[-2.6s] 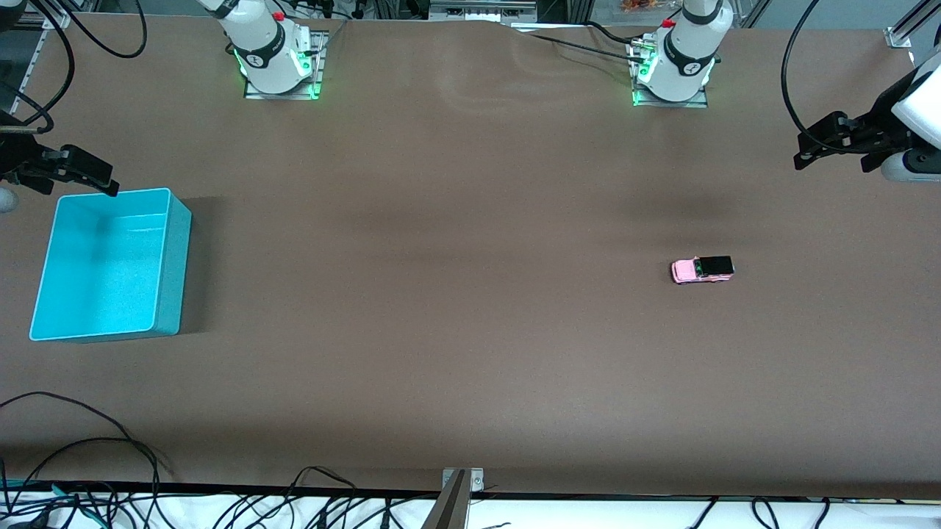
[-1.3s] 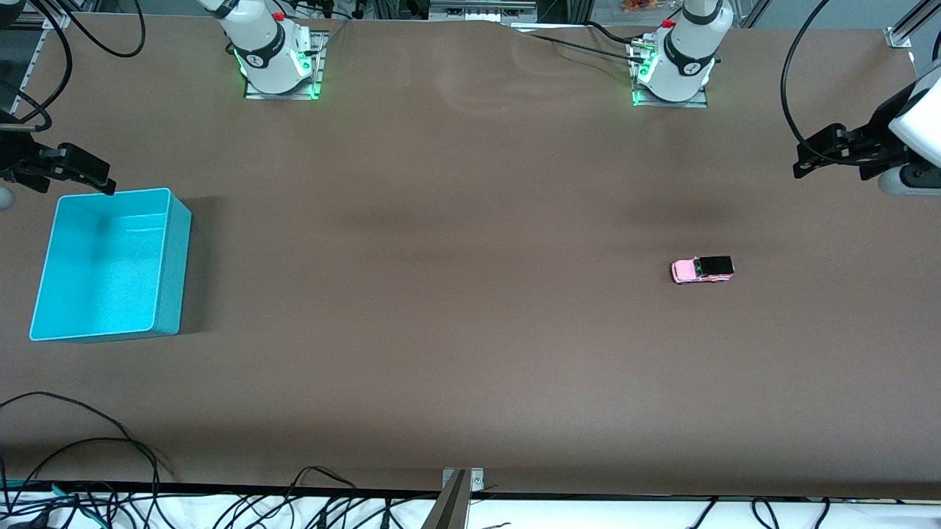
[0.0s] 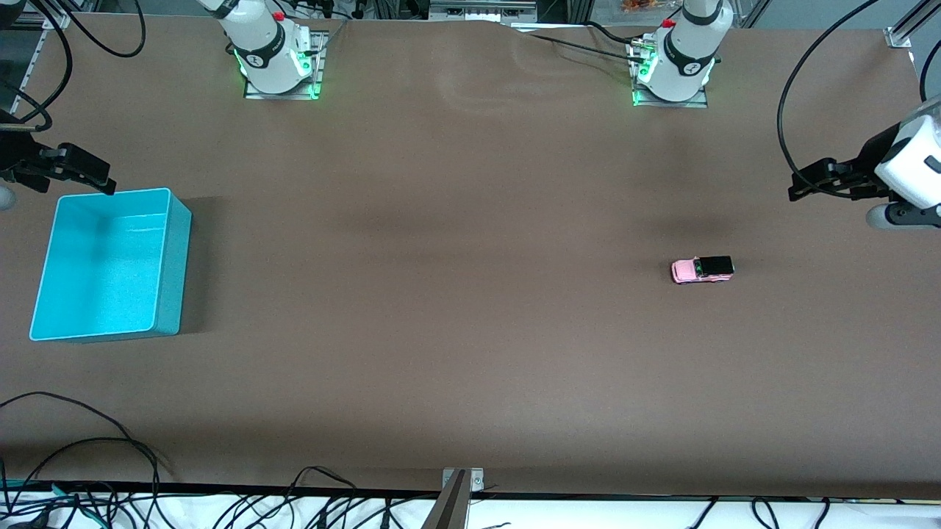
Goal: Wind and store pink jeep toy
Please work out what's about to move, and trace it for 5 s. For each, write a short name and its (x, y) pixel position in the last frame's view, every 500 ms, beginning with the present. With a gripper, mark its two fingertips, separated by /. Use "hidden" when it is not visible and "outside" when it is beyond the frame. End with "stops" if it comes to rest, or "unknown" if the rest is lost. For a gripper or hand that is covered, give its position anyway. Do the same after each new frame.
robot's left gripper: (793, 194)/(850, 193) (769, 221)/(821, 220) (742, 240)/(789, 239) (722, 248)/(765, 248) (703, 252)/(744, 253) (697, 242)/(733, 262) (712, 240)/(731, 275) (712, 250)/(719, 286) (707, 252)/(712, 285) (708, 261)/(711, 280) (702, 256)/(704, 276)

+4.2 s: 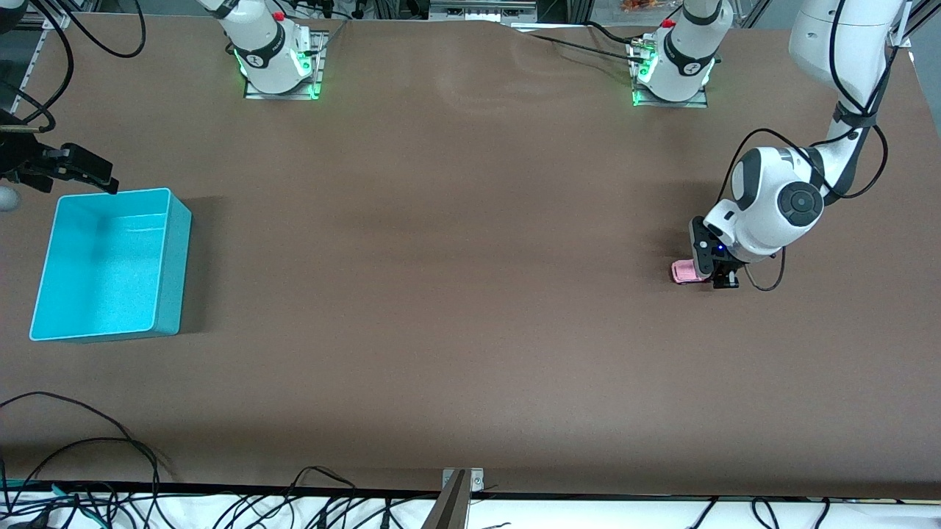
pink toy jeep: (703, 269) (694, 266) (685, 264) (698, 263) (715, 263) (732, 263) (767, 262) (772, 262) (742, 263) (682, 264) (593, 264)
robot's left gripper: (706, 257)/(711, 281) (710, 260)/(713, 279) (692, 255)/(694, 274) (691, 254)/(692, 274) (708, 255)/(712, 274) (737, 254)/(740, 273) (772, 253)/(776, 272) (776, 252)/(780, 273) (771, 237)/(775, 275) (827, 215)/(836, 259) (852, 248)/(872, 292)

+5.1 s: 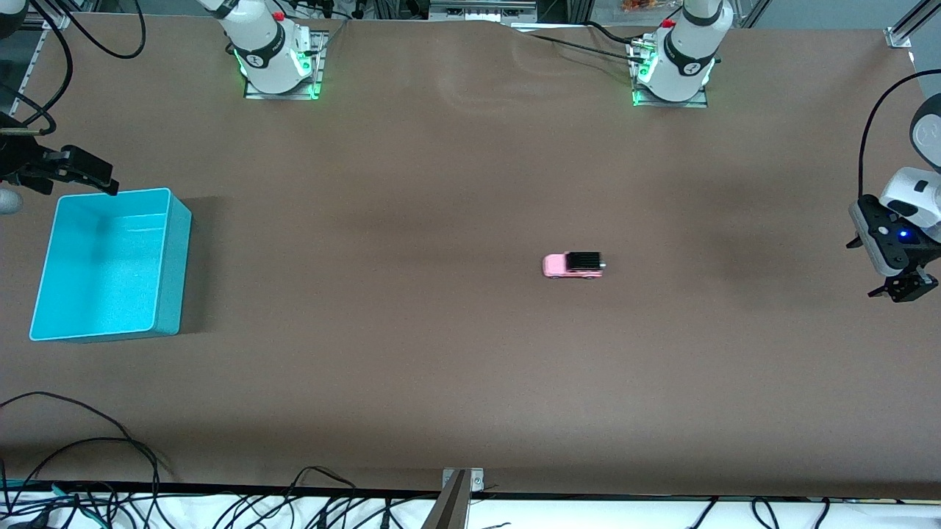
pink toy jeep: (573, 264) (456, 264) (343, 262) (250, 259) (213, 257) stops
robot's left gripper: (854, 248)/(875, 293) (849, 250)/(874, 295) (842, 234)/(877, 277) (830, 209)/(879, 245) (830, 198)/(885, 223) (835, 190)/(894, 209) (809, 186)/(870, 194) (808, 179)/(871, 184) (805, 176)/(866, 181) (806, 175)/(868, 181) (821, 176)/(883, 179)
robot's right gripper: (53, 189)/(112, 189) (53, 189)/(112, 189) (53, 189)/(112, 189) (53, 189)/(113, 189) (60, 193)/(118, 192) (96, 213)/(149, 203) (126, 243)/(173, 222) (161, 274)/(200, 246) (184, 280)/(209, 244) (204, 272)/(222, 236) (209, 277)/(223, 241)

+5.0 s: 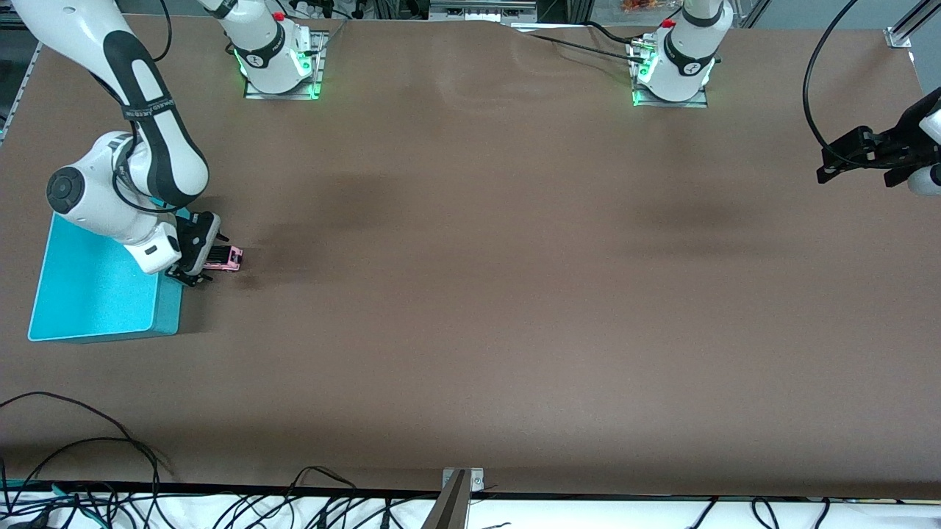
pink toy jeep: (213, 257) (213, 259) (206, 256) (190, 248) (171, 239) (148, 228) (128, 219) (134, 219) (137, 226) stops
robot's right gripper: (209, 277)/(223, 241) (217, 275)/(228, 245) (210, 274)/(219, 255) (197, 263)/(207, 242) (150, 247)/(161, 226) (148, 239)/(156, 219) (132, 230)/(140, 210) (140, 230)/(145, 210) (148, 238)/(154, 218) (129, 251)/(140, 219) (96, 244)/(121, 207)

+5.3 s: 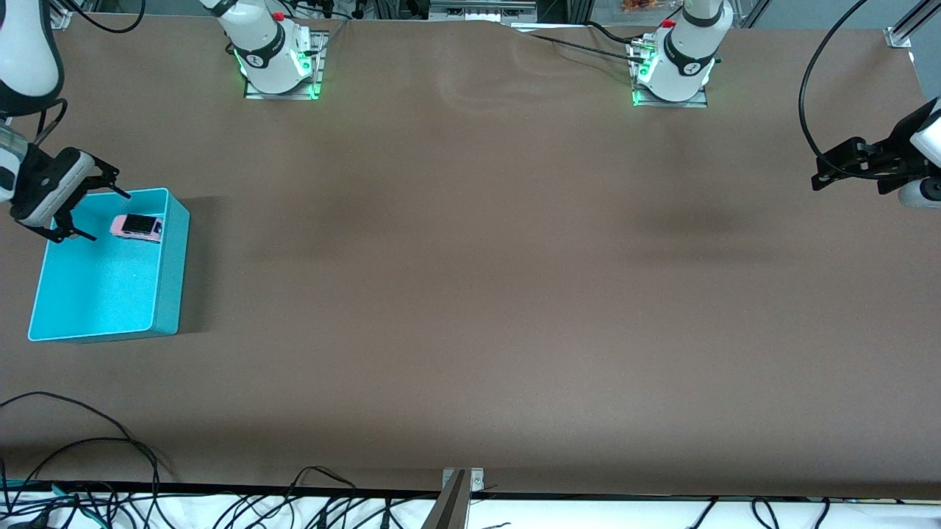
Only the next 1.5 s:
robot's right gripper: (94, 236)/(125, 198) (67, 220)/(113, 188) (57, 196)/(106, 175) (46, 177)/(104, 173)

